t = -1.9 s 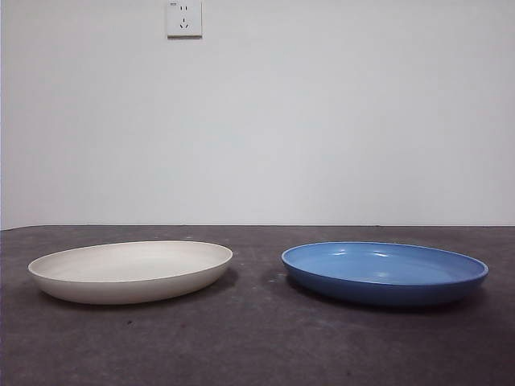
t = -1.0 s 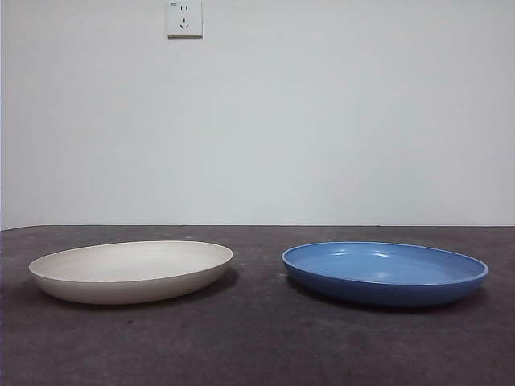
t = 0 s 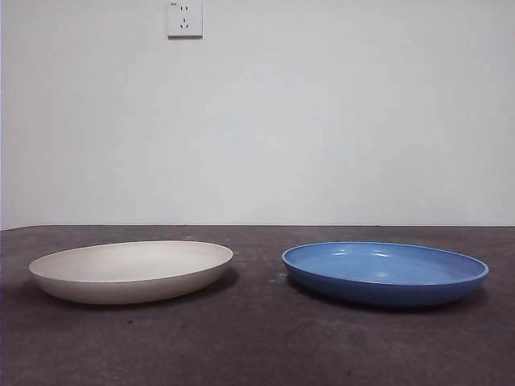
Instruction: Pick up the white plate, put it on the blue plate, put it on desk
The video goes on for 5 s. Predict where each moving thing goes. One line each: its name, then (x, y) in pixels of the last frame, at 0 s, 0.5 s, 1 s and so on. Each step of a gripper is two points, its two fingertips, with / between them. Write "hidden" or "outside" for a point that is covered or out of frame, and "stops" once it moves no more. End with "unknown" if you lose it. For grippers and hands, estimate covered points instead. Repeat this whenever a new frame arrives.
white plate: (130, 272) (130, 272) (130, 272) (130, 272) (130, 272) (130, 272) (130, 272) (130, 272) (132, 266) (140, 240) (171, 178)
left gripper: outside (0, 58)/(11, 24) (0, 121)/(55, 90) (24, 171)/(87, 149) (30, 228)/(92, 213) (32, 257)/(92, 245) (38, 262)/(82, 257) (45, 262)/(69, 262) (55, 255)/(61, 258) (63, 224)/(69, 226) (93, 163)/(99, 165)

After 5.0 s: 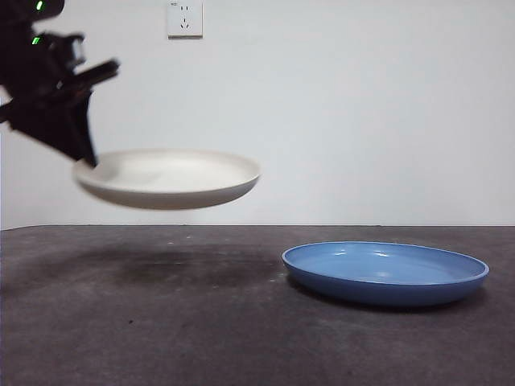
white plate: (167, 179) (274, 155) (356, 202) (375, 236) (382, 260) stops
left gripper: (89, 164)/(95, 166) (190, 148)/(195, 148) (263, 191)/(269, 190) (280, 218)/(286, 218) (279, 229)/(302, 224) (249, 173)/(301, 157) (152, 29)/(200, 1) (91, 68)/(138, 4) (93, 77)/(137, 11) stops
right gripper: outside outside outside outside outside outside outside outside outside (469, 142)/(513, 164) (451, 207)/(511, 227)

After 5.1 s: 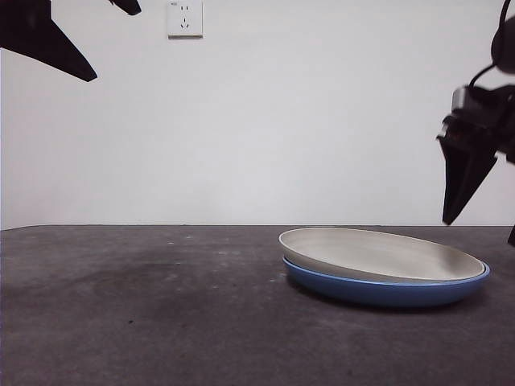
white plate: (382, 260) (382, 260) (382, 260) (383, 262) (380, 243) (358, 184) (290, 167) (254, 215) (247, 251) (249, 255) (250, 257)
blue plate: (385, 274) (385, 274) (385, 274) (387, 277) (384, 260) (361, 200) (294, 183) (257, 232) (250, 268) stops
right gripper: (446, 224)/(510, 244) (447, 252)/(498, 265) (454, 263)/(487, 266) (460, 268)/(476, 267) (456, 243)/(467, 241) (434, 187)/(444, 185) (369, 174)/(378, 173) (333, 216)/(343, 215) (324, 245)/(340, 247) (321, 241)/(350, 251) (328, 168)/(361, 182)

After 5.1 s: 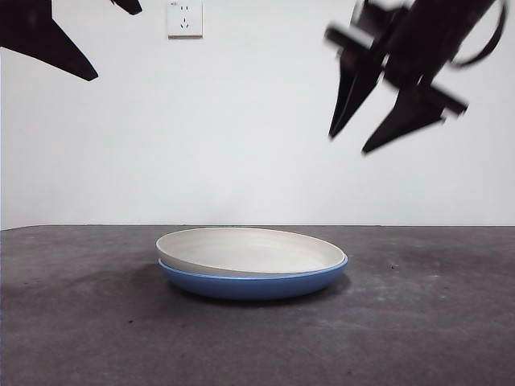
left gripper: (95, 79)/(138, 13) (95, 79)/(138, 13) (95, 79)/(138, 13) (97, 75)/(135, 17) (106, 59)/(122, 36) (110, 51)/(117, 44) (110, 48)/(117, 41) (109, 43)/(116, 36) outside outside outside
right gripper: (332, 138)/(364, 153) (381, 56)/(415, 80) (412, 43)/(447, 75) (413, 49)/(444, 82) (420, 57)/(437, 74) (421, 60)/(430, 67) stops

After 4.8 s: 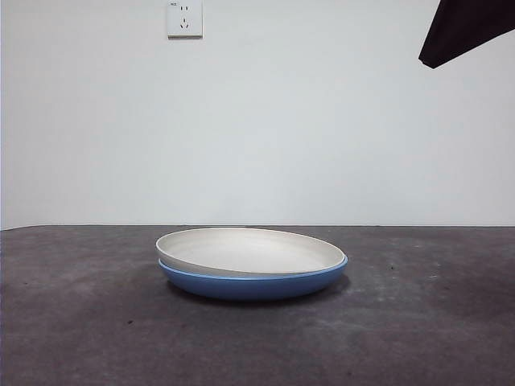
right gripper: (421, 60)/(430, 67) (421, 60)/(430, 67) (421, 60)/(430, 67) (421, 60)/(430, 67) (427, 49)/(435, 55) (446, 10)/(454, 18) outside outside outside outside outside

